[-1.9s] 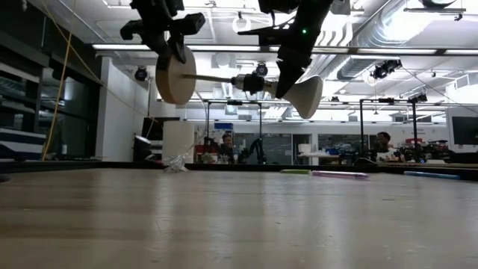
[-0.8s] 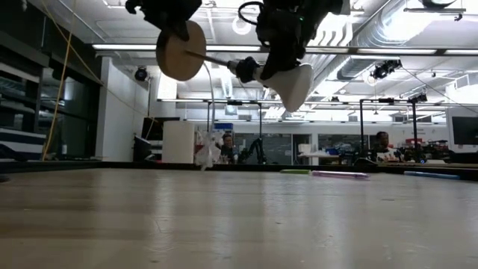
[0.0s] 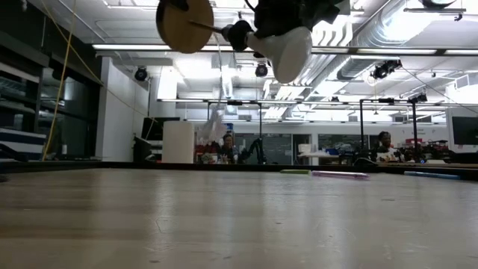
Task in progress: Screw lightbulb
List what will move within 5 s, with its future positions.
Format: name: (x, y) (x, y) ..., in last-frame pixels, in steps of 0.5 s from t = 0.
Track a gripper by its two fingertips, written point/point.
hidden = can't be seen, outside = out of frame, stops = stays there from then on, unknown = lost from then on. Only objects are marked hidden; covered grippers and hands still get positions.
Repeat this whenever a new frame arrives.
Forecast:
lamp with round wooden base: (200, 28) (198, 24) (203, 18) (209, 9) (209, 3) (206, 3) (206, 11) (205, 26) (208, 44) (219, 64) (222, 30)
white lightbulb: (282, 52) (279, 46) (286, 36) (288, 29) (283, 26) (281, 27) (278, 39) (266, 67) (279, 63) (330, 10) hidden
bundled white power cord with plug: (212, 126) (217, 118) (227, 113) (229, 100) (232, 89) (231, 89) (228, 103) (234, 129) (239, 149) (243, 159) (249, 147)
robot's left gripper: (183, 10)/(189, 11) (180, 6)/(186, 7) (182, 5)/(188, 6) outside outside outside outside outside (193, 33)/(195, 34) (190, 66)/(196, 59) (203, 55)/(207, 45)
robot's right gripper: (253, 34)/(253, 49) (248, 30)/(249, 45) (254, 24)/(254, 41) (260, 8)/(257, 25) (253, 3)/(249, 20) (253, 3)/(249, 19) (262, 12)/(258, 29) (258, 17)/(254, 38) (253, 29)/(250, 53) (279, 22)/(279, 42) outside/(327, 10)

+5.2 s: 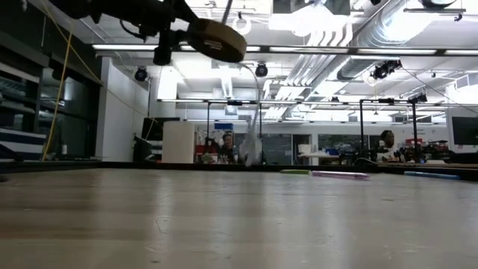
lamp with round wooden base: (223, 15) (223, 6) (223, 5) (224, 4) (225, 5) (227, 7) (227, 10) (222, 13) (222, 12) (215, 15) (204, 21)
bundled white power cord with plug: (252, 142) (240, 126) (238, 120) (236, 114) (246, 120) (250, 128) (243, 139) (226, 148) (241, 149) (230, 148) (211, 147)
robot's left gripper: (203, 37)/(204, 27) (208, 19)/(207, 10) (209, 12)/(208, 3) (210, 9)/outside (211, 6)/outside (211, 19)/(211, 3) (182, 30)/(191, 7) (211, 8)/outside (221, 21)/(231, 3) (227, 3)/(228, 1) (212, 12)/(213, 11)
robot's right gripper: outside (267, 8)/(272, 11) (251, 18)/(253, 5) (246, 18)/(248, 5) (239, 15)/(242, 2) (242, 18)/(244, 10) (252, 21)/(254, 15) (240, 17)/(241, 12) (240, 15)/(241, 9) (240, 15)/(240, 8) (252, 23)/(256, 10)

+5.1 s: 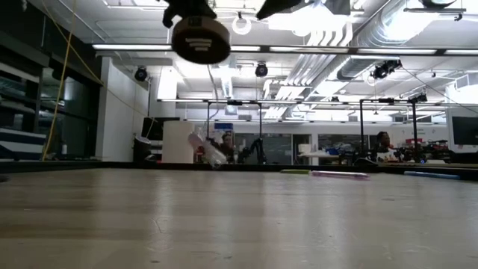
lamp with round wooden base: (202, 22) (205, 65) (205, 109) (214, 122) stops
white lightbulb: hidden (208, 2) (215, 13) (225, 16) (221, 9) (217, 10) stops
bundled white power cord with plug: (208, 146) (199, 162) (200, 165) hidden (215, 155) stops
robot's left gripper: (212, 17)/(214, 16) (215, 59)/(216, 58) (222, 96)/(223, 95) (229, 115)/(231, 114) (228, 121)/(238, 117) (214, 108)/(228, 103) (183, 75)/(194, 69) outside outside outside outside
robot's right gripper: (259, 18)/(265, 10) outside outside outside outside outside outside outside (271, 9)/(271, 9) (274, 27)/(274, 27) (258, 34)/(258, 34)

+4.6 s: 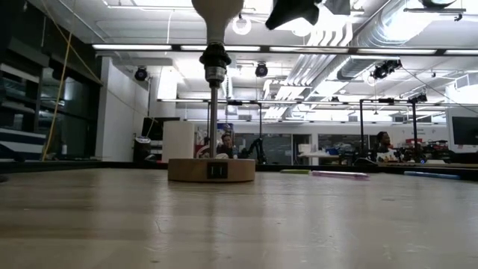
robot's left gripper: outside outside outside outside outside outside outside outside (196, 3)/(196, 3) (199, 29)/(199, 29) (197, 31)/(197, 31)
robot's right gripper: (267, 30)/(267, 30) (263, 33)/(263, 33) (298, 20)/(298, 20) outside outside outside outside stops

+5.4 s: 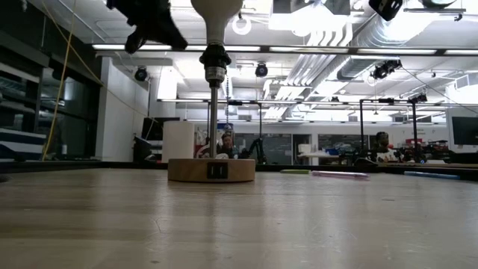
robot's left gripper: (186, 47)/(186, 47) (176, 65)/(176, 65) (189, 63)/(189, 63) (188, 66)/(188, 66) (187, 62)/(187, 62) (177, 96)/(177, 96) (178, 142)/(178, 142) (180, 88)/(180, 88) outside outside outside
robot's right gripper: outside (315, 6)/(315, 6) (253, 21)/(253, 21) (247, 4)/(247, 4) outside outside outside (254, 9)/(254, 9) (234, 21)/(234, 21) (225, 21)/(225, 21) (224, 17)/(224, 17)

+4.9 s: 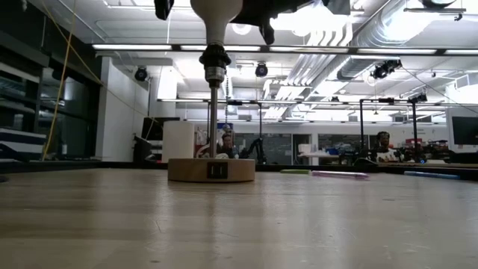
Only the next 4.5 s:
lamp with round wooden base: (213, 123) (213, 123) (206, 123) (205, 123) (205, 123) (205, 123) (204, 123) (202, 123) stops
white lightbulb: (217, 10) (217, 10) (210, 9) (211, 9) (211, 9) (211, 9) (209, 9) (206, 9) stops
robot's left gripper: outside outside (195, 20)/(195, 20) (172, 41)/(172, 41) outside outside outside (188, 18)/(188, 18) (161, 51)/(161, 51) outside
robot's right gripper: (225, 18)/(225, 18) (230, 14)/(230, 14) (235, 2)/(235, 2) (251, 4)/(251, 4) (240, 27)/(240, 27) (219, 27)/(219, 27) (215, 19)/(215, 19) (226, 15)/(226, 15) (243, 4)/(243, 4) (232, 25)/(232, 25)

